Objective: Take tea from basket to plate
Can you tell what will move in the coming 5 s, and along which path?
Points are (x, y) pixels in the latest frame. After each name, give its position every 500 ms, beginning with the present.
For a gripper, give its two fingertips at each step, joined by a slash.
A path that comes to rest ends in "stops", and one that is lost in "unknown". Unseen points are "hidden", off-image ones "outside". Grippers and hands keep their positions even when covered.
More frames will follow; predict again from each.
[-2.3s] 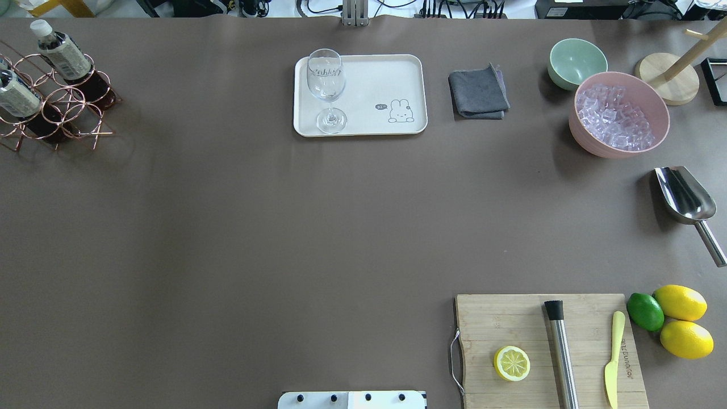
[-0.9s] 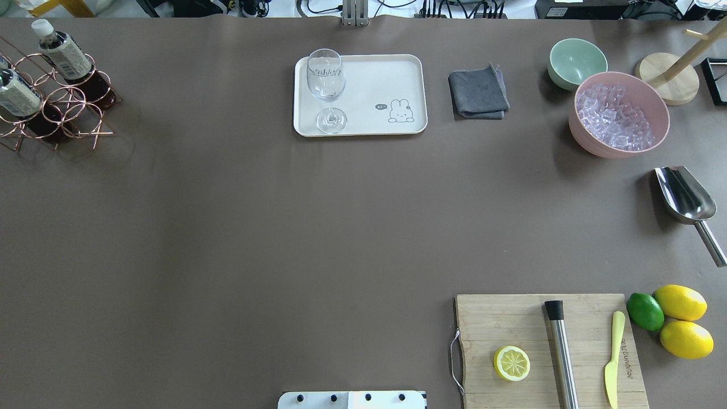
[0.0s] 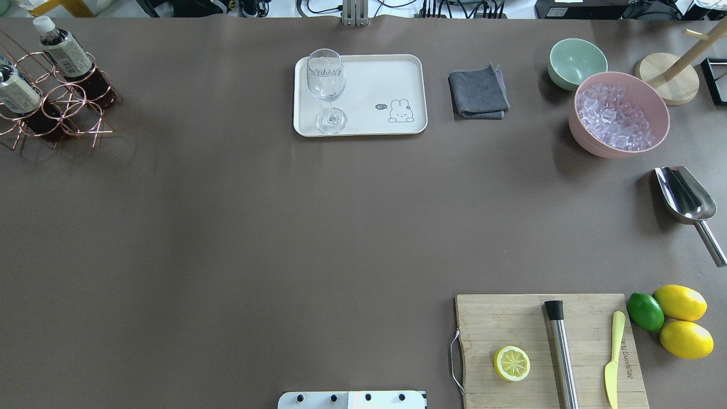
copper wire basket: (39, 95) (75, 104) (111, 112) (157, 129) (221, 162) (284, 196) (323, 215) (317, 209) (311, 204) (316, 213) (325, 229)
white-capped tea bottle: (76, 64) (121, 72) (165, 81) (215, 97) (277, 129) (338, 161) (375, 180) (368, 175) (361, 171) (366, 182) (375, 201)
white-capped tea bottle: (25, 98) (66, 108) (106, 119) (155, 137) (219, 173) (284, 208) (323, 229) (317, 223) (312, 218) (317, 228) (327, 245)
white-capped tea bottle: hidden hidden hidden (104, 90) (169, 126) (235, 162) (274, 184) (267, 179) (260, 175) (266, 185) (277, 202)
robot's left gripper: outside outside (9, 5)/outside (126, 35)/(130, 21) (220, 78)/(224, 64) (275, 121)/(278, 107) (289, 175)/(291, 160) (257, 169)/(258, 155) (291, 153)/(292, 140) (317, 153)/(317, 141) (329, 176)/(330, 163)

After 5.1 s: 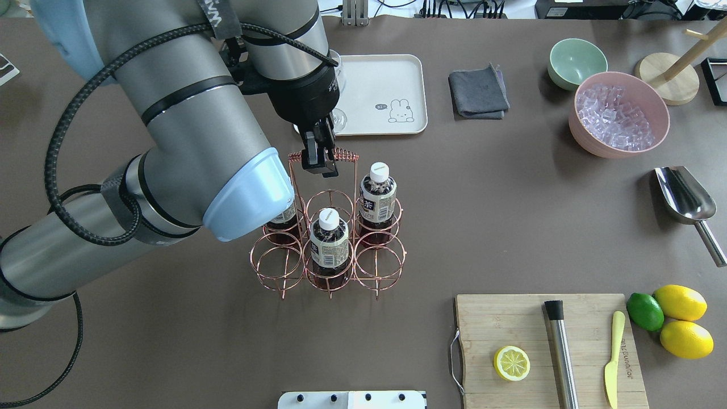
white-capped tea bottle: (279, 206) (284, 197) (290, 192) (290, 196) stops
robot's left gripper: (331, 178)/(331, 166) (334, 183)/(334, 170) (335, 184)/(336, 171) (336, 191)/(336, 179) (336, 193)/(337, 180) stops
robot's right gripper: outside outside (716, 118)/outside (635, 112)/(665, 89) (572, 124)/(600, 97) (516, 145)/(541, 111) (444, 163)/(471, 126) (399, 178)/(427, 142) (385, 193)/(413, 156) (379, 201)/(407, 164) (378, 200)/(403, 167)

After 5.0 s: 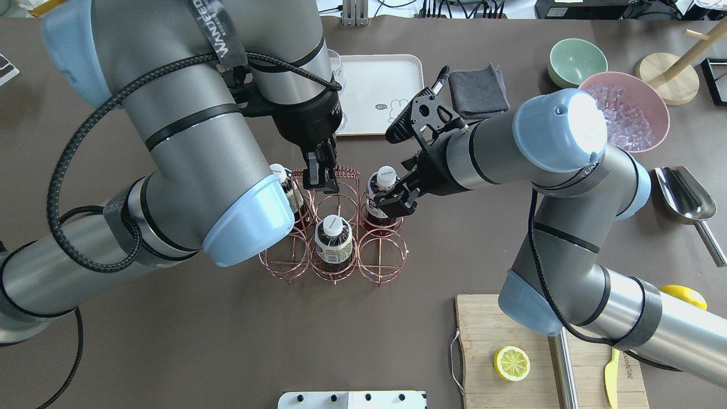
white-capped tea bottle: (384, 200) (384, 200) (383, 200) (383, 200) (383, 200) (382, 200) (381, 199) (385, 194) (385, 190) (386, 178) (388, 162)
robot's left gripper: (332, 195)/(332, 183) (332, 196)/(332, 183) (330, 196)/(331, 183) (330, 197)/(330, 184) (330, 197)/(330, 184) (329, 197)/(330, 184) (326, 198)/(326, 186) (322, 199)/(323, 187) stops
robot's right gripper: (378, 200)/(403, 167) (376, 196)/(400, 165) (373, 191)/(394, 163) (373, 188)/(391, 165) (378, 185)/(388, 171) (377, 185)/(387, 172) (376, 185)/(386, 171) (381, 176)/(391, 162) (383, 169)/(393, 155) (381, 166)/(391, 152) (385, 138)/(396, 124)

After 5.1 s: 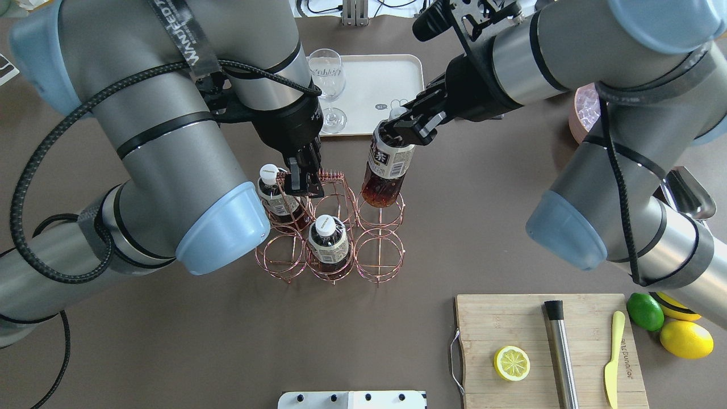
copper wire basket: (329, 229) (329, 229) (326, 228) (299, 218) (271, 207) (241, 198) (155, 181) (81, 198) (52, 191) (55, 179) (55, 158)
white-capped tea bottle: (389, 159) (408, 111) (424, 60) (418, 36) (412, 12) (392, 20) (374, 33) (384, 41) (385, 49) (385, 55) (385, 59)
white-capped tea bottle: (329, 247) (329, 247) (326, 245) (297, 234) (269, 223) (235, 215) (144, 192) (53, 199) (20, 197) (27, 192) (27, 172)
white-capped tea bottle: (282, 198) (282, 198) (278, 197) (251, 188) (223, 180) (194, 170) (114, 139) (44, 144) (17, 142) (20, 143) (20, 125)
robot's left gripper: (317, 199)/(318, 187) (317, 200)/(318, 187) (316, 200)/(317, 187) (300, 188)/(300, 175) (241, 168)/(243, 155) (176, 151)/(181, 138) (88, 127)/(97, 115) outside outside outside outside
robot's right gripper: (388, 131)/(399, 117) (411, 74)/(423, 61) (430, 5)/outside outside outside outside outside (377, 6)/(392, 2) (377, 19)/(391, 15) (378, 25)/(393, 21) (379, 30)/(393, 26)

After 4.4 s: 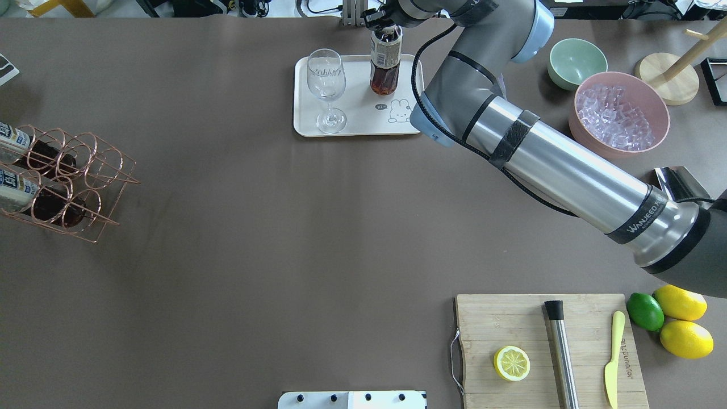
copper wire basket: (55, 182) (55, 161) (55, 142) (47, 137) (30, 136) (26, 134) (16, 133) (32, 125) (20, 132) stops
white-capped tea bottle: (27, 195) (27, 175) (28, 156) (23, 148) (8, 144) (6, 143) (3, 144) (12, 134) (5, 143) stops
white-capped tea bottle: (20, 145) (20, 128) (21, 112) (16, 108) (4, 102) (5, 100) hidden (9, 91) (1, 99) stops
robot's right gripper: (379, 24)/(393, 20) (378, 30)/(393, 25) (379, 32)/(394, 27) (378, 31)/(393, 27) (372, 32)/(400, 24) (360, 23)/(403, 11) (390, 6)/outside (451, 44)/(494, 31) (551, 82)/(591, 69) (643, 111)/(683, 97) (723, 139)/outside

